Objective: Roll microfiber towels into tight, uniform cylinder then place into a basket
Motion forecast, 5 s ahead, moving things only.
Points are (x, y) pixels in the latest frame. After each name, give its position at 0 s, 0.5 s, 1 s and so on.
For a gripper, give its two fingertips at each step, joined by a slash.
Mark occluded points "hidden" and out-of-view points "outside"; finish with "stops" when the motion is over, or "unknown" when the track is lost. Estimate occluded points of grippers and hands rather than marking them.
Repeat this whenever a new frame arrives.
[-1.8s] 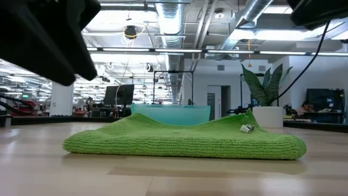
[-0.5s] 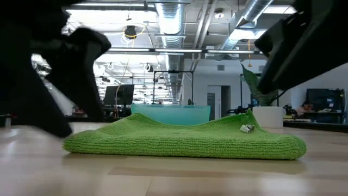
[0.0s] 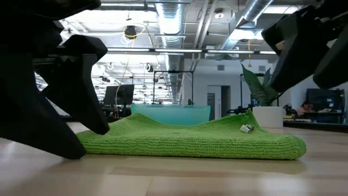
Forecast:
green microfiber towel: (185, 138) (185, 138) (185, 139) (185, 140) (192, 122) (180, 117) (180, 131) (182, 142) stops
robot's left gripper: (109, 134)/(89, 156) (111, 135)/(99, 150) (104, 145)/(99, 151) (90, 145)/(89, 146) (70, 129)/(70, 130) (71, 101)/(71, 101) outside (76, 117)/(75, 117) (81, 116)/(78, 117) (69, 87)/(56, 88) (61, 109)/(45, 111)
robot's right gripper: (322, 88)/(274, 92) (312, 115)/(267, 112) (305, 185)/(267, 162) (280, 166)/(277, 164) (299, 118)/(297, 118) (279, 92)/(279, 92) outside (276, 177)/(276, 177) (270, 178)/(270, 178) stops

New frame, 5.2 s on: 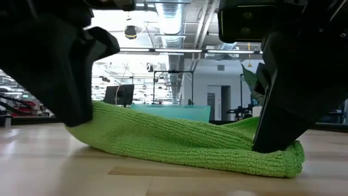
green microfiber towel: (184, 142) (187, 143) (191, 145) (194, 141) (197, 137) (199, 136) (195, 137) (187, 137) (186, 136) (184, 133) (184, 133)
robot's left gripper: (86, 119)/(77, 122) (110, 119)/(107, 122) (96, 146)/(94, 151) (94, 149)/(91, 153) (108, 146)/(108, 150) (111, 146)/(112, 149) (111, 145)/(112, 149) (113, 144)/(113, 148) (112, 139)/(105, 148) (99, 72)/(87, 74) (155, 99)/(149, 102)
robot's right gripper: (269, 179)/(269, 179) (274, 182)/(274, 182) (287, 189)/(284, 188) (280, 121)/(271, 129) (260, 2)/(234, 30) (233, 122)/(223, 123) (232, 138)/(231, 136) (239, 149)/(240, 149) stops

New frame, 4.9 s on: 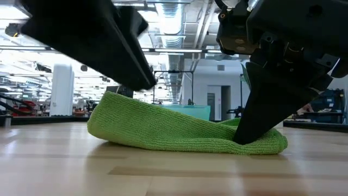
green microfiber towel: (184, 133) (186, 136) (188, 137) (188, 132) (188, 131) (188, 131) (186, 132) (183, 134) (176, 134) (168, 132) (168, 130)
robot's left gripper: (154, 82)/(146, 83) (144, 137)/(142, 141) (135, 145)/(134, 150) (138, 145)/(136, 149) (138, 146)/(136, 150) (138, 146)/(137, 150) (137, 146)/(136, 150) (137, 146)/(136, 150) (135, 139)/(130, 145) (121, 109)/(112, 117) (100, 94)/(85, 103)
robot's right gripper: (238, 150)/(239, 149) (240, 152)/(241, 151) (241, 155)/(243, 154) (270, 123)/(267, 123) (317, 63)/(292, 65) (294, 131)/(265, 112) (268, 158)/(241, 129) (262, 161)/(246, 141) (254, 161)/(249, 155) (250, 159)/(249, 158) (249, 159)/(249, 158)

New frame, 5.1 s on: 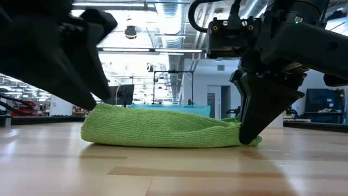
green microfiber towel: (167, 129) (169, 131) (170, 133) (172, 133) (173, 134) (187, 137) (159, 119) (159, 119) (156, 125) (154, 131) (154, 135)
robot's left gripper: (109, 96)/(96, 104) (118, 127)/(97, 142) (110, 145)/(101, 157) (55, 149)/(54, 149) (23, 119)/(20, 118) (75, 139)/(74, 138) (73, 141)/(72, 141) (75, 142)/(74, 142) stops
robot's right gripper: (249, 159)/(249, 158) (250, 160)/(249, 158) (259, 159)/(258, 159) (311, 164)/(307, 164) outside outside outside outside (196, 65)/(195, 72) (227, 133)/(226, 133) (238, 145)/(236, 143)

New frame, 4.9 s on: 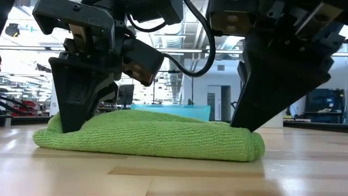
green microfiber towel: (152, 136) (162, 134) (169, 132) (169, 133) (172, 133) (177, 132) (181, 130) (184, 129) (185, 129) (183, 127) (182, 124)
robot's left gripper: (76, 143)/(73, 142) (89, 141)/(82, 139) (103, 87)/(96, 83) (119, 76)/(103, 71) (127, 127)/(120, 127) (111, 149)/(108, 149) (109, 152)/(110, 151) (131, 142)/(136, 139) (132, 141)/(137, 138) (135, 139)/(140, 137) (144, 134)/(149, 136)
robot's right gripper: (235, 144)/(233, 142) (249, 153)/(247, 152) (262, 165)/(260, 163) (262, 167)/(260, 164) (266, 169)/(264, 166) (264, 168)/(262, 166) (263, 128)/(260, 130) (276, 60)/(276, 61) (304, 109)/(302, 115) (303, 97)/(297, 107) (245, 103)/(250, 115)

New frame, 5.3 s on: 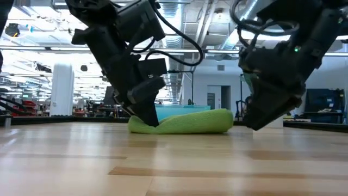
robot's right gripper: (246, 126)/(254, 130) (247, 134)/(246, 130) (240, 109)/(244, 113) (251, 87)/(255, 93) (234, 84)/(238, 96) (225, 93)/(237, 113) (224, 101)/(238, 121) (224, 98)/(238, 118) (225, 96)/(240, 117) (211, 104)/(224, 124) (214, 113)/(228, 133)

